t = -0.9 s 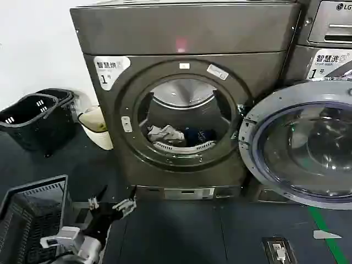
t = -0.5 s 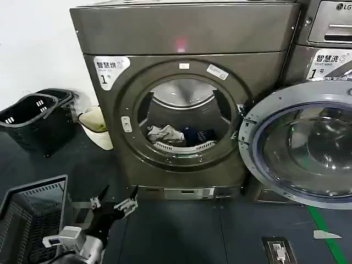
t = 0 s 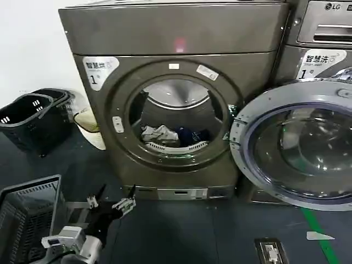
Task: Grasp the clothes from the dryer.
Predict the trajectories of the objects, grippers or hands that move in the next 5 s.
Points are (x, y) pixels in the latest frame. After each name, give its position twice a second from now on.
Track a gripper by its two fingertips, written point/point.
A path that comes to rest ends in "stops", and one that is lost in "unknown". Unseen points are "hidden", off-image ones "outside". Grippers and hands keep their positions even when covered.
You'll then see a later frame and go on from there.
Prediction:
light gray garment: (160, 135) (151, 136) (143, 136) (139, 136) (138, 137) (137, 142) (133, 149) (129, 156) stops
robot's left gripper: (110, 184)/(133, 186) (107, 184)/(130, 185) (106, 183)/(130, 184) (106, 182)/(130, 183) (108, 178)/(132, 179) (110, 177)/(133, 179) (110, 177)/(133, 179) (109, 176)/(132, 178) (113, 170)/(136, 172) (121, 139)/(141, 139) (132, 118)/(149, 118)

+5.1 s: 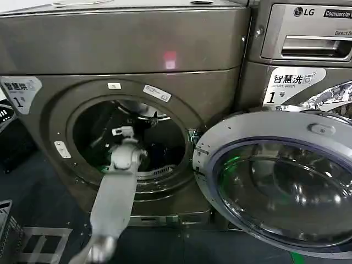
light gray garment: (129, 157) (129, 157) (129, 157) (129, 157) (129, 157) (129, 157) (130, 158) (133, 158) (149, 152) (163, 139) (160, 132)
robot's left gripper: (134, 115)/(150, 114) (142, 102)/(157, 102) (163, 117)/(174, 126) (159, 136)/(160, 150) (140, 142)/(138, 156) (135, 150)/(132, 164) (136, 159)/(134, 173) (135, 168)/(135, 168) (144, 160)/(144, 160) (164, 130)/(164, 130) (153, 109)/(153, 109)

